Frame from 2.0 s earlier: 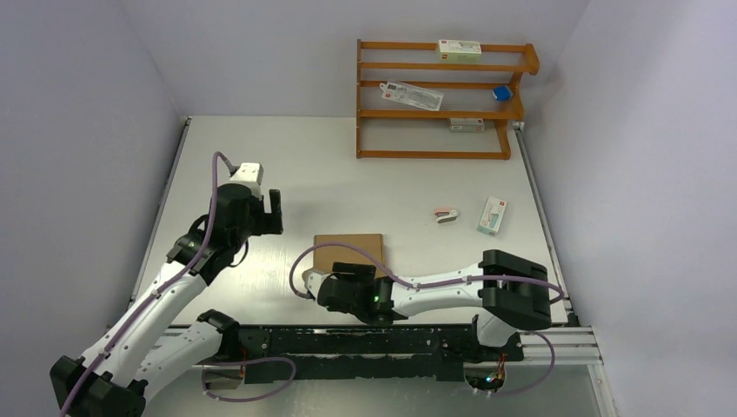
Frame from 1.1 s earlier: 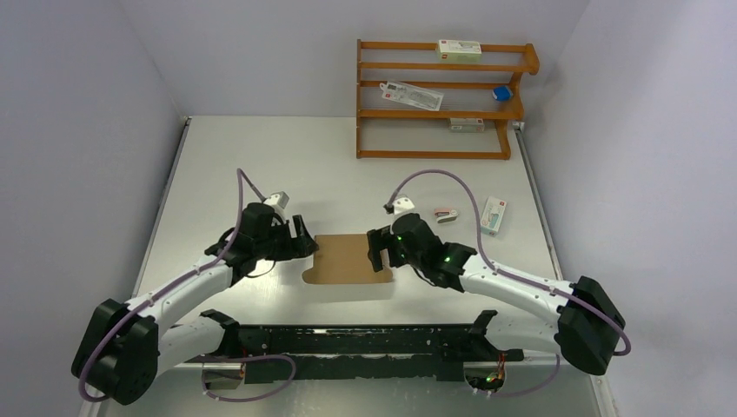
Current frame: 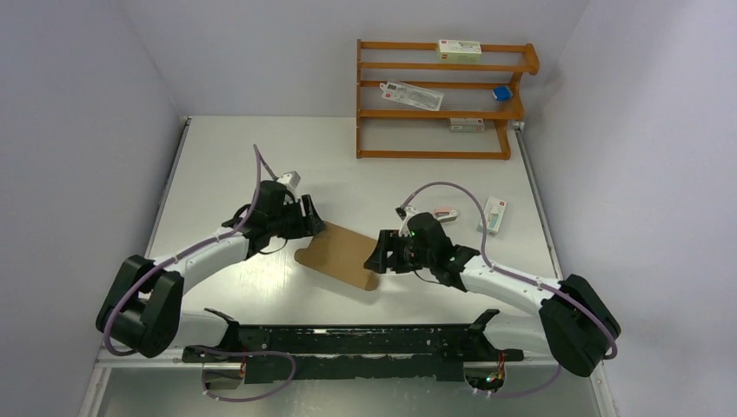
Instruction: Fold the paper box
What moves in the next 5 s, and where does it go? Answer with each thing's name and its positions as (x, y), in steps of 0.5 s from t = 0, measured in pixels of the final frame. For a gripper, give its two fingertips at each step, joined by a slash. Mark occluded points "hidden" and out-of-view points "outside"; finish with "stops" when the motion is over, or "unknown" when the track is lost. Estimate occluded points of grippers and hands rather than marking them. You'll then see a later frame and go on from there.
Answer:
brown cardboard box: (341, 256) (341, 256) (342, 255) (343, 253) (344, 251) (348, 253) (349, 256) (351, 256) (352, 256) (350, 257) (356, 251)
robot's left gripper: (309, 229)/(325, 227) (285, 232)/(307, 227) (289, 263)/(307, 256) (300, 268)/(316, 261) (312, 262)/(326, 253) (327, 260)/(341, 252) (327, 253)/(341, 245) (320, 268)/(334, 260) (322, 266)/(337, 259) (319, 259)/(336, 249) (310, 253)/(320, 245)
robot's right gripper: (365, 264)/(384, 263) (365, 232)/(386, 227) (363, 238)/(373, 237) (368, 241)/(371, 241) (370, 243)/(371, 244) (373, 256)/(374, 256) (377, 243)/(382, 244) (374, 244)/(381, 246) (369, 252)/(372, 253) (370, 254)/(372, 255) (373, 257)/(374, 259)

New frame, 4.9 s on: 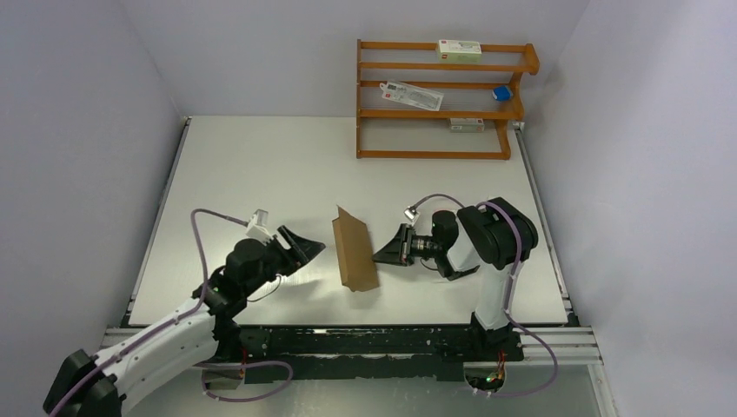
robot's left gripper: (311, 253)/(324, 245) (319, 269)/(329, 264) (343, 266)/(353, 263) (330, 264)/(343, 261) (297, 222)/(322, 223) (281, 204)/(307, 208) (268, 208)/(293, 210) (263, 206)/(289, 209) (255, 205)/(282, 206) stops
robot's right gripper: (373, 256)/(374, 258) (373, 255)/(375, 256) (360, 241)/(364, 241) (356, 229)/(363, 229) (380, 212)/(400, 208) (357, 244)/(383, 222) (340, 254)/(361, 226) (341, 260)/(358, 231) (344, 259)/(352, 241) (341, 263)/(342, 243) (333, 263)/(330, 230)

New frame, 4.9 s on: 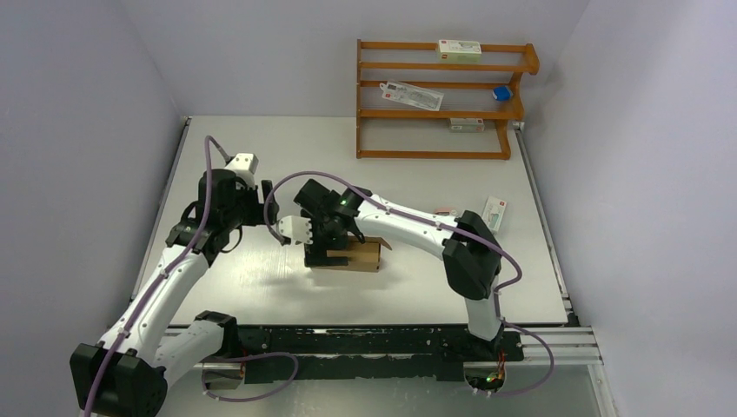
robot's left gripper: (251, 205)/(278, 207) (261, 206)/(285, 209) (273, 219)/(292, 221) (289, 231)/(305, 234) (295, 235)/(309, 239) (299, 237)/(307, 239) (307, 238)/(308, 238) (308, 239)/(309, 239) stops
robot's right gripper: (333, 264)/(330, 231) (346, 245)/(362, 212) (374, 248)/(395, 232) (381, 242)/(393, 235) (383, 241)/(386, 239) (382, 243)/(384, 242) (381, 242)/(381, 242) (380, 242)/(380, 242) (378, 240)/(378, 240) stops

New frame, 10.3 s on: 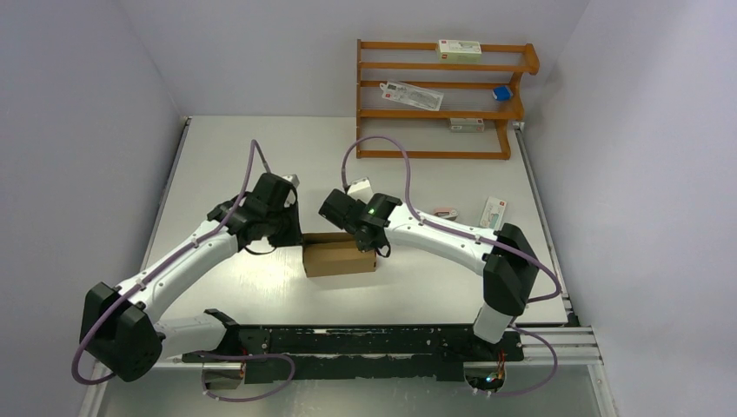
brown cardboard box: (340, 253) (339, 257) (339, 258) (339, 259) (337, 259) (333, 262) (333, 262) (332, 262) (331, 262) (320, 258) (318, 257)
robot's left gripper: (305, 243)/(305, 243) (304, 246)/(304, 246) (304, 251)/(304, 251) (305, 255)/(305, 255) (304, 253)/(305, 253) (287, 257)/(298, 255) (279, 233)/(304, 230) (299, 229)/(315, 227) (304, 254)/(313, 253) (302, 264)/(309, 262) (294, 260)/(305, 256)
robot's right gripper: (374, 242)/(374, 242) (373, 242)/(373, 242) (373, 242)/(373, 242) (372, 243)/(373, 243) (370, 241)/(372, 241) (361, 245)/(377, 241) (362, 260)/(385, 256) (348, 278)/(363, 275) (339, 272)/(350, 270) (330, 263)/(339, 261) (331, 252)/(343, 250)

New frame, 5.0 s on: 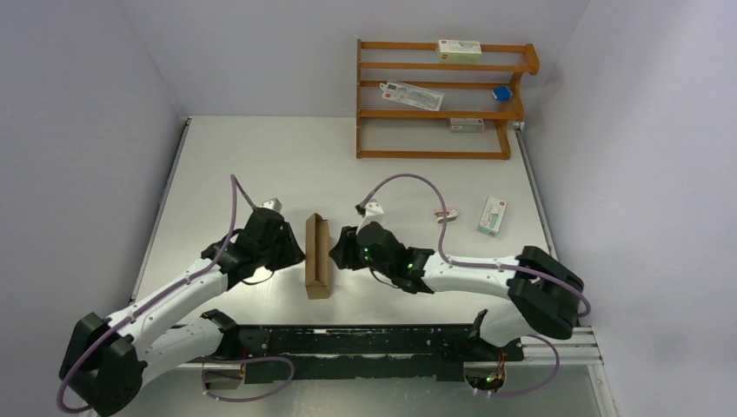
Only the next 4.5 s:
brown cardboard box: (318, 257) (318, 257) (318, 255) (319, 254) (321, 255) (322, 257) (324, 262) (333, 256) (339, 249) (339, 249)
robot's right gripper: (331, 251)/(344, 249) (322, 243)/(349, 241) (312, 234)/(339, 237) (305, 227)/(329, 233) (306, 214)/(326, 222) (311, 218)/(320, 222) (315, 225)/(319, 227) (308, 226)/(313, 227) (324, 215)/(340, 217) (351, 247)/(369, 247)

